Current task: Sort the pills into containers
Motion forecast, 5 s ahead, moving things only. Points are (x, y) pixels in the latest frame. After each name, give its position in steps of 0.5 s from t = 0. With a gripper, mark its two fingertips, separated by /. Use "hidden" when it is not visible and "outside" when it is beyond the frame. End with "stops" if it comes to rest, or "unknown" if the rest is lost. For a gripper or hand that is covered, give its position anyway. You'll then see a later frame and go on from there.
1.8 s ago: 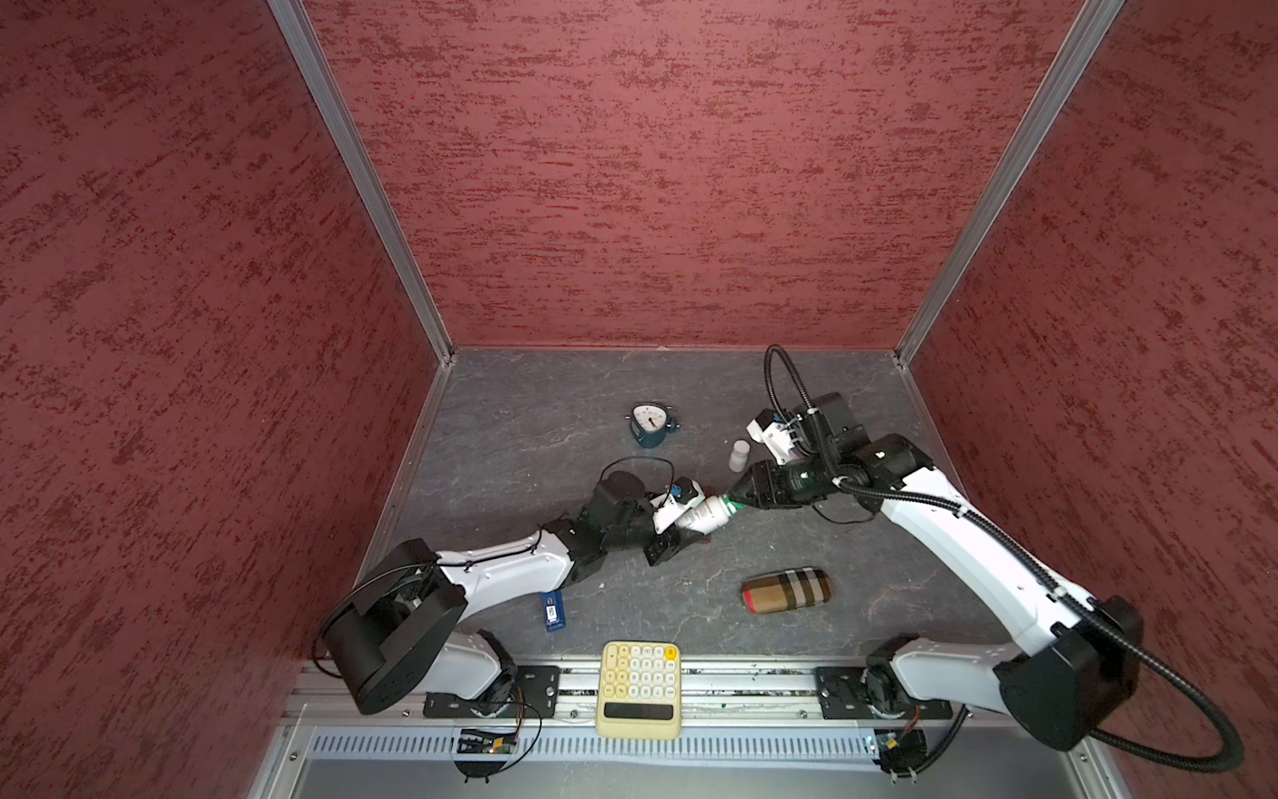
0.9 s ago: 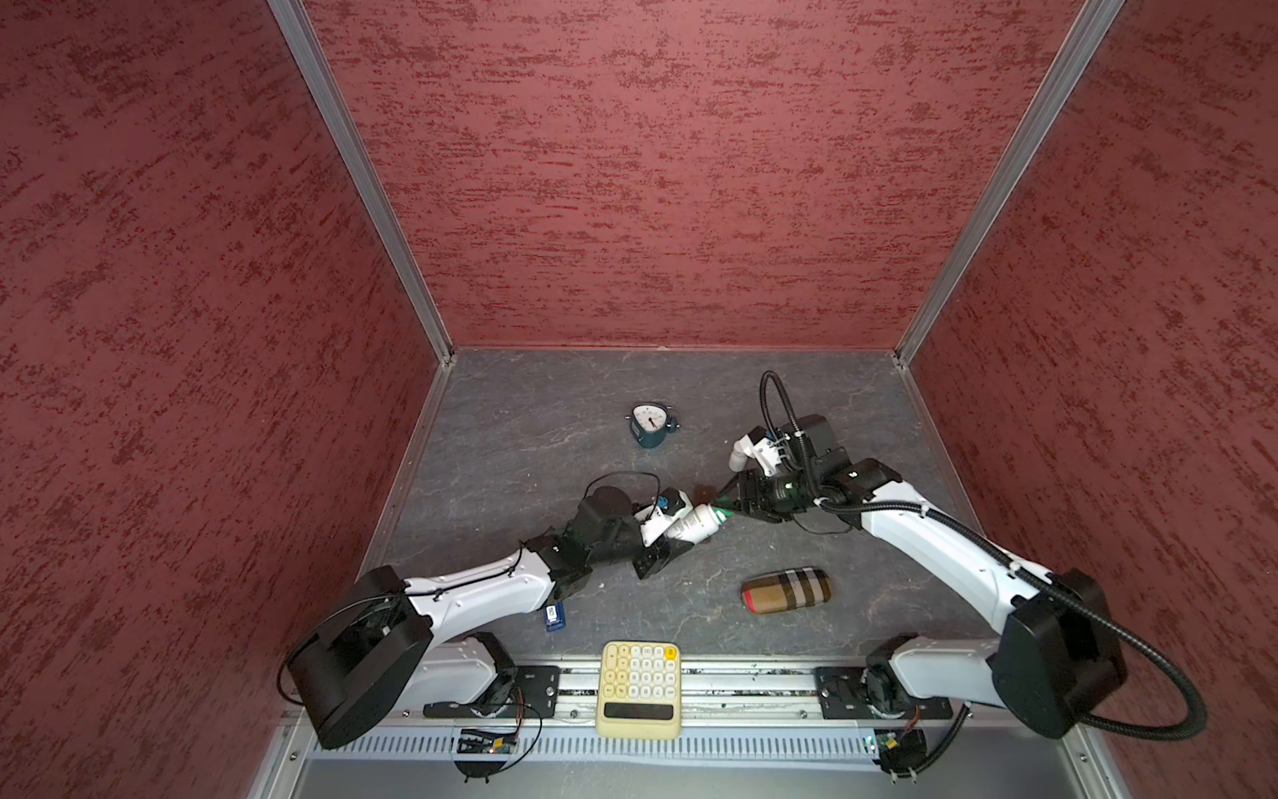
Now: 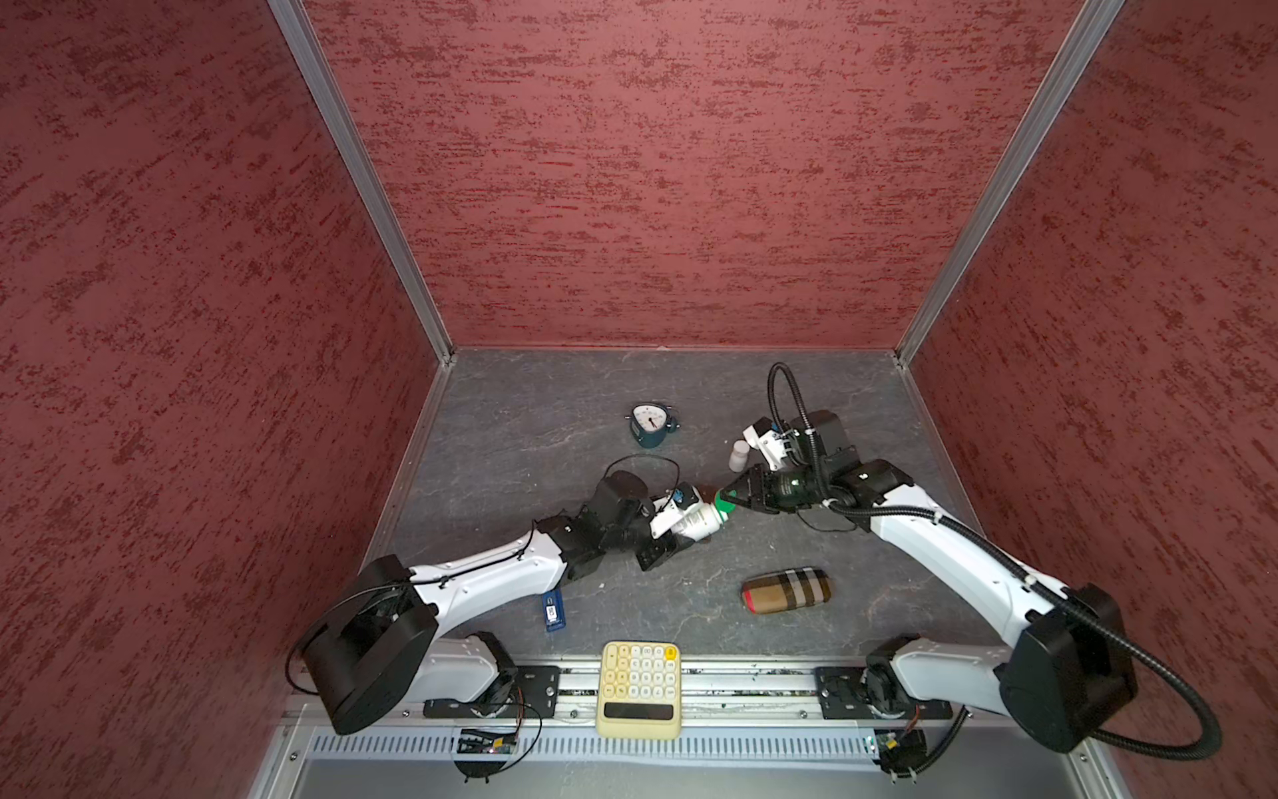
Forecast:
robot's left gripper: (681, 519)/(691, 542) (677, 523)/(688, 545) (669, 526)/(679, 548) (660, 526)/(670, 548) (658, 526)/(667, 548) (655, 527)/(663, 549) (658, 527)/(666, 550) (660, 524)/(666, 546) stops
robot's right gripper: (720, 496)/(726, 497) (723, 496)/(724, 496) (714, 499)/(715, 500) (706, 502)/(707, 503) stops

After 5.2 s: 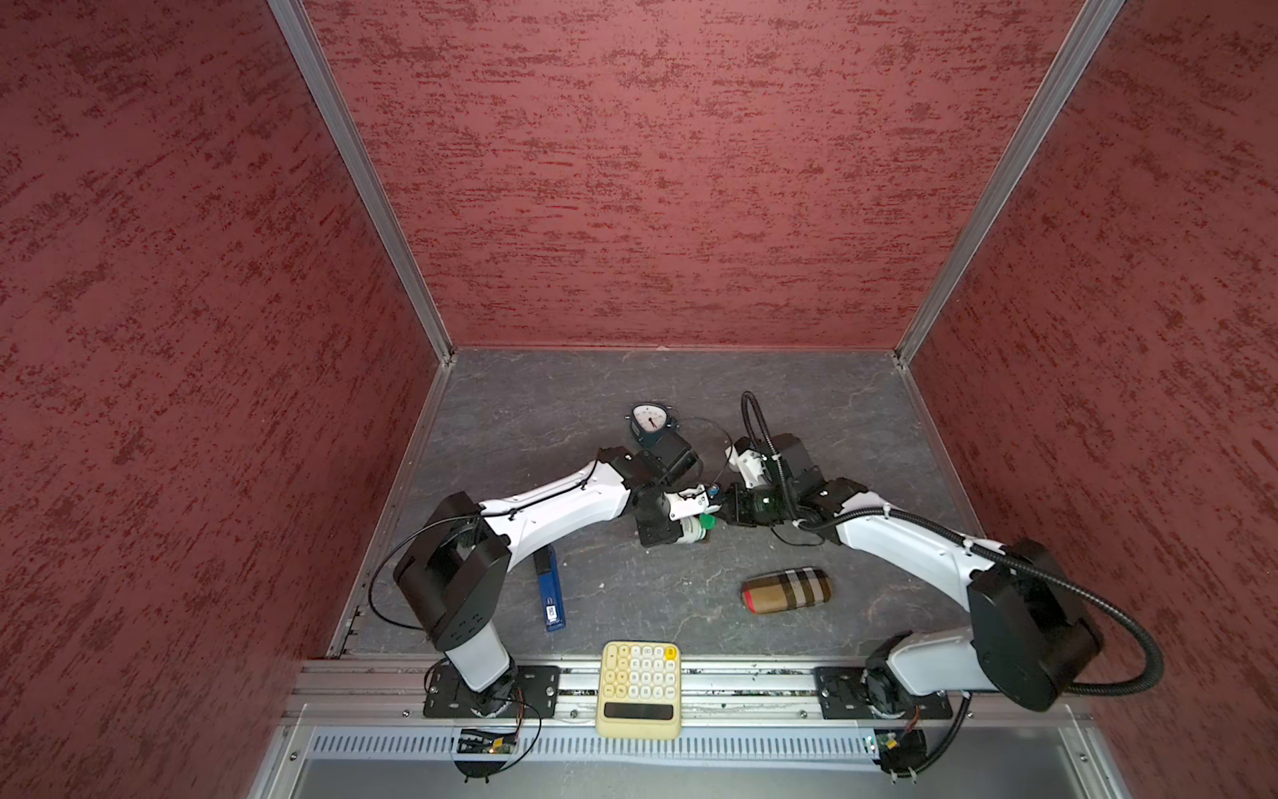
white pill bottle with green flip cap: (691, 527) (693, 527) (693, 527) (693, 527) (693, 527) (693, 527) (693, 527) (691, 527) (690, 524) (691, 507) (696, 472)
robot's left gripper: (667, 517)/(672, 540) (669, 514)/(673, 537) (670, 513)/(675, 537) (671, 513)/(676, 536) (672, 513)/(677, 537) (674, 513)/(679, 536) (673, 514)/(678, 538) (666, 516)/(673, 540) (665, 518)/(672, 541) (665, 509)/(675, 531) (670, 478)/(684, 499)
robot's right gripper: (709, 511)/(710, 511) (709, 511)/(710, 511) (711, 512)/(712, 512) (711, 511)/(712, 512) (713, 516)/(717, 516) (713, 518)/(722, 519) (709, 513)/(723, 514) (702, 505)/(722, 507) (698, 494)/(720, 497) (711, 473)/(735, 476) (727, 443)/(756, 453)

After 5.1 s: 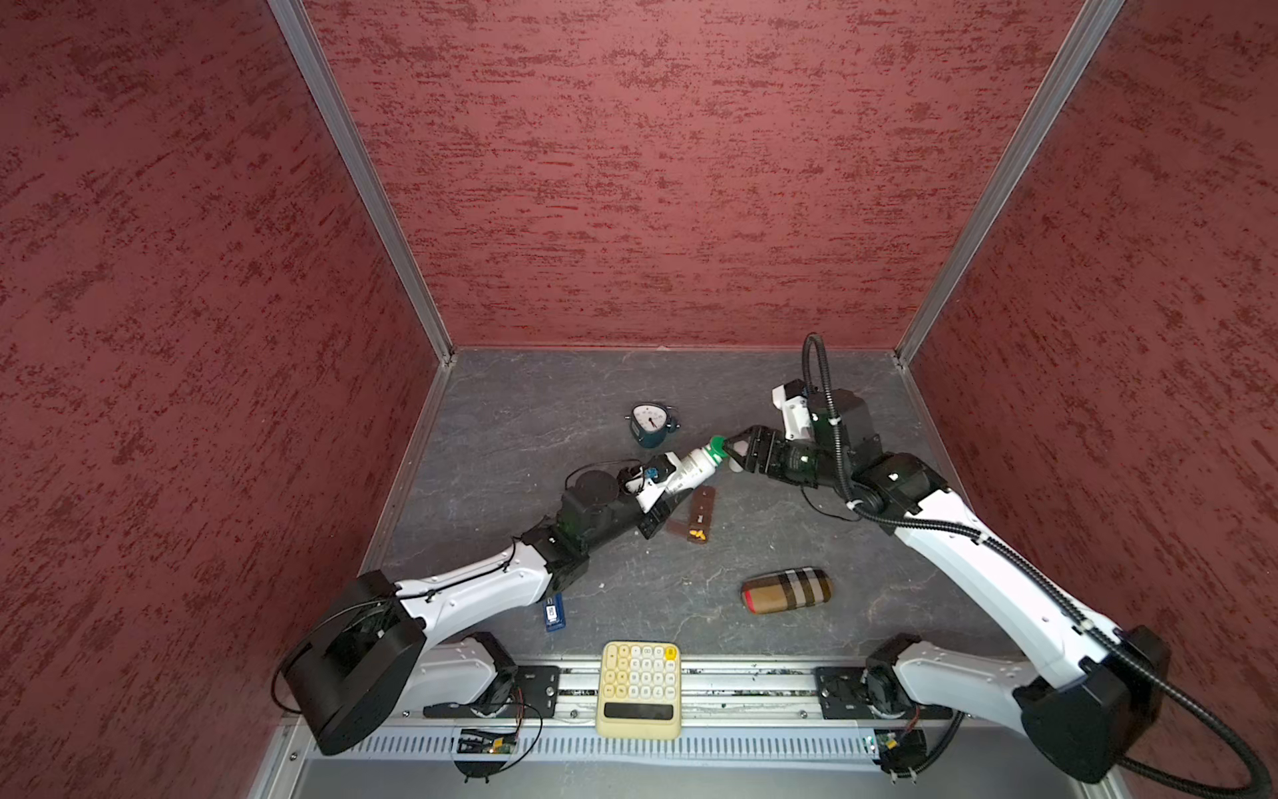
white pill bottle with green flip cap: (697, 465) (703, 449) (702, 451) (701, 447) (675, 449) (637, 471) hidden hidden hidden (621, 479) (621, 479)
robot's left gripper: (674, 468)/(689, 488) (688, 448)/(705, 468) (690, 447)/(708, 467) (677, 434)/(712, 474) (592, 442)/(638, 470) (520, 472)/(568, 476) (519, 478)/(567, 480) (523, 478)/(570, 481) (526, 478)/(572, 481) (527, 472)/(575, 475) (551, 461)/(585, 458)
robot's right gripper: (724, 444)/(752, 454) (711, 433)/(736, 441) (698, 432)/(711, 436) (696, 432)/(709, 435) (677, 401)/(696, 401) (620, 457)/(642, 451) (614, 462)/(634, 457) (612, 464)/(633, 459) (611, 473)/(643, 465) (607, 456)/(653, 448) (628, 430)/(663, 431)

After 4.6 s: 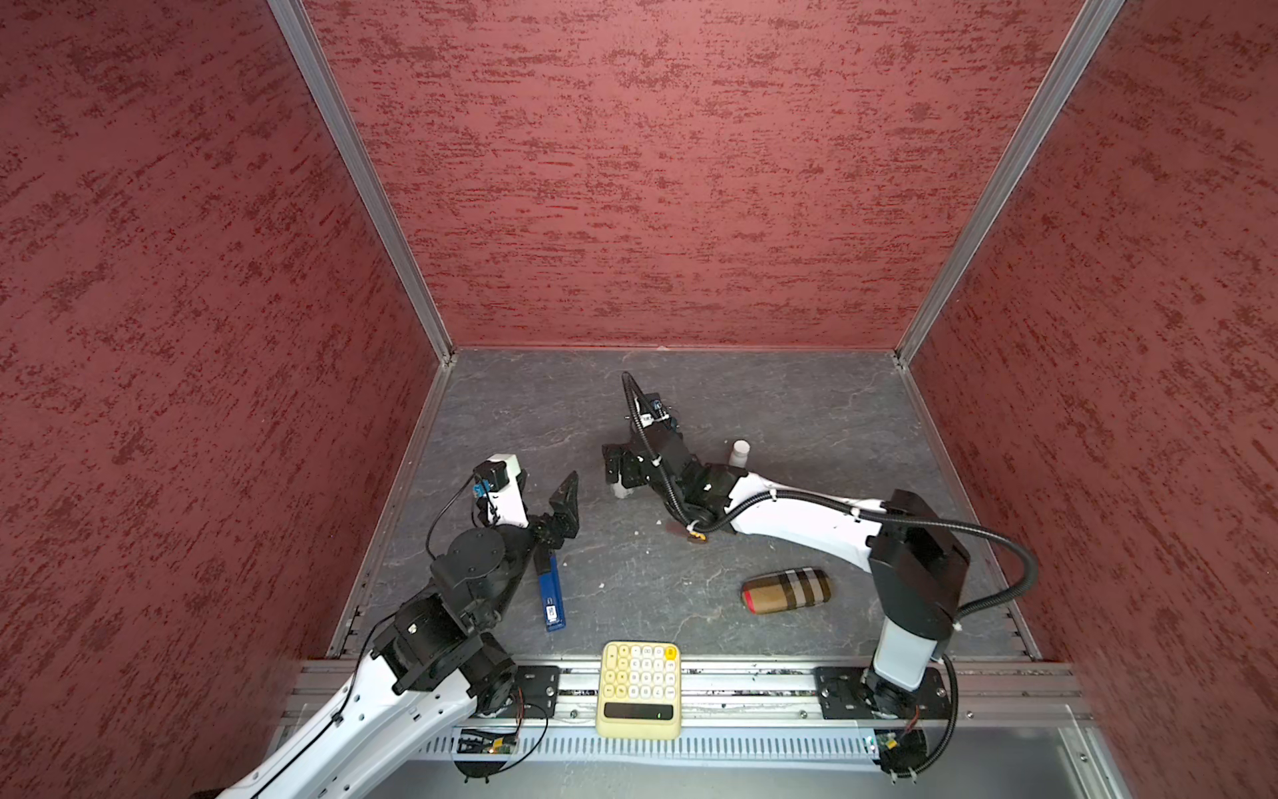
robot's left gripper: (528, 471)/(576, 474) (559, 466)/(588, 461) (589, 476)/(604, 467) (597, 473)/(608, 463) (602, 474)/(613, 465) (606, 469)/(616, 460) (611, 472)/(619, 466) stops
robot's right gripper: (606, 447)/(653, 439) (636, 430)/(667, 433) (626, 449)/(647, 452) (623, 456)/(640, 459) stops

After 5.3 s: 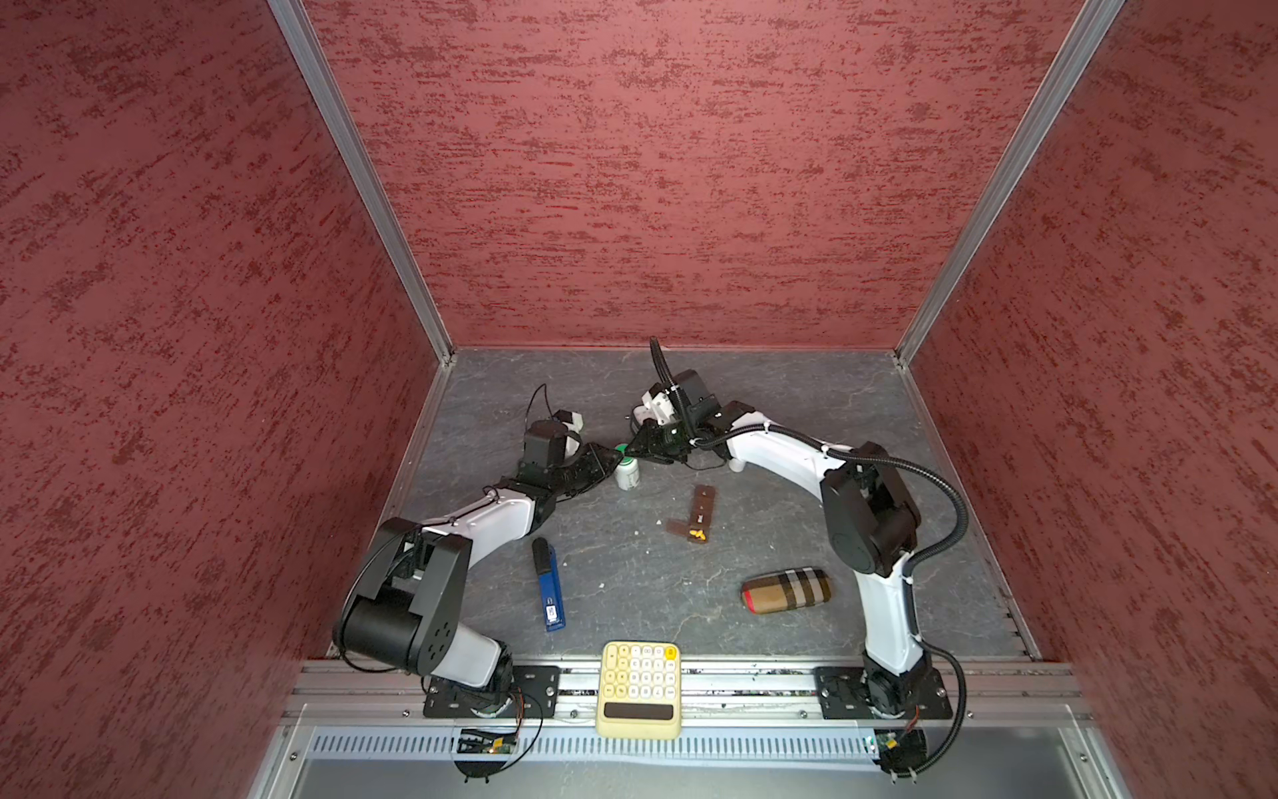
robot's left gripper: (616, 461)/(623, 457) (612, 465)/(625, 457) (609, 472)/(627, 462) (607, 463)/(627, 452) (610, 468)/(633, 462) (639, 514)/(653, 514) (655, 525)/(660, 526) (661, 524)/(666, 525) (672, 524)/(681, 526) (688, 514)/(701, 517) (676, 510)/(696, 514)
robot's right gripper: (625, 455)/(633, 457) (628, 454)/(640, 457) (629, 457)/(645, 460) (629, 452)/(649, 456) (651, 443)/(673, 446) (721, 487)/(732, 489) (738, 518)/(747, 520) (737, 516)/(747, 518) (733, 515)/(749, 519) (719, 518)/(747, 525) (725, 511)/(754, 517)

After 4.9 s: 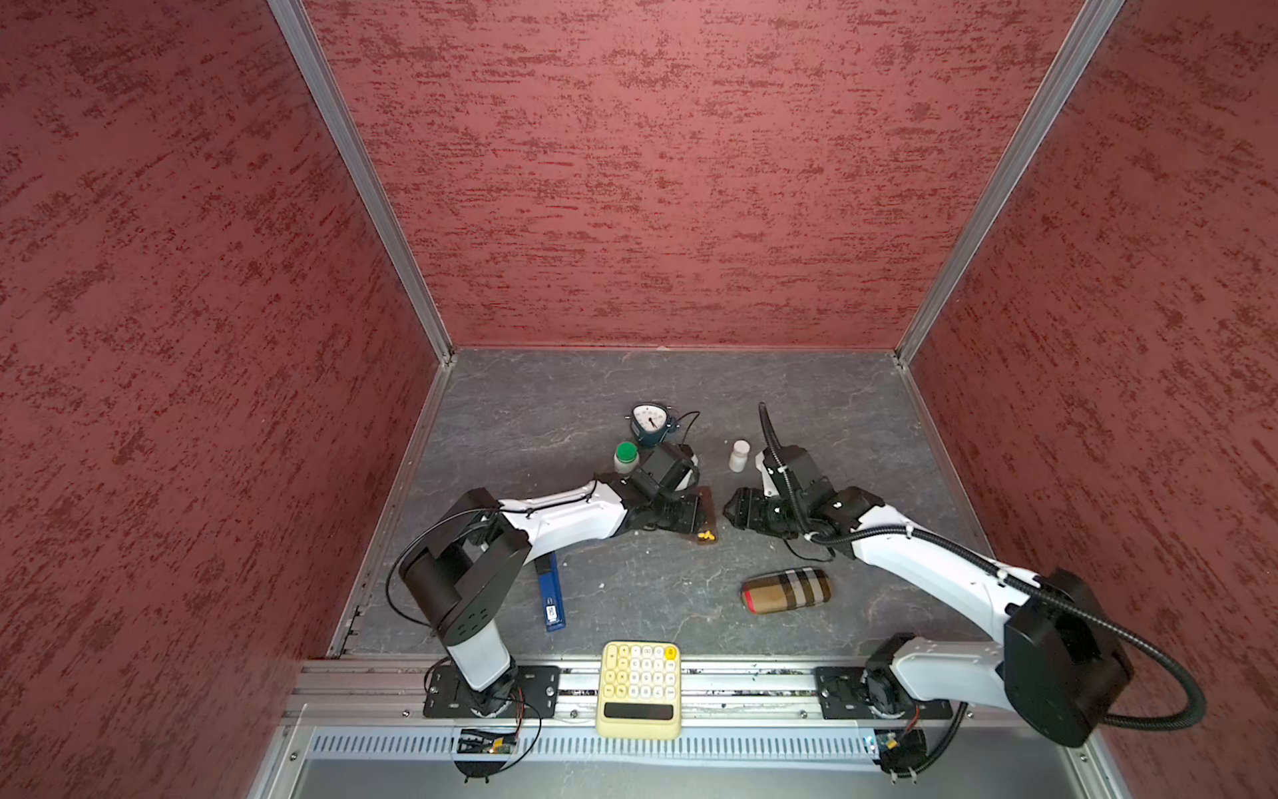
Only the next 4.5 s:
robot's left gripper: (686, 515)/(705, 518) (658, 519)/(667, 520) (672, 528)/(681, 529) (686, 526)/(696, 527) (690, 531)/(703, 532) stops
robot's right gripper: (724, 511)/(753, 517) (725, 511)/(753, 518) (725, 513)/(754, 520) (724, 517)/(752, 523) (720, 515)/(747, 520) (712, 531)/(730, 534) (710, 532)/(722, 534) stops

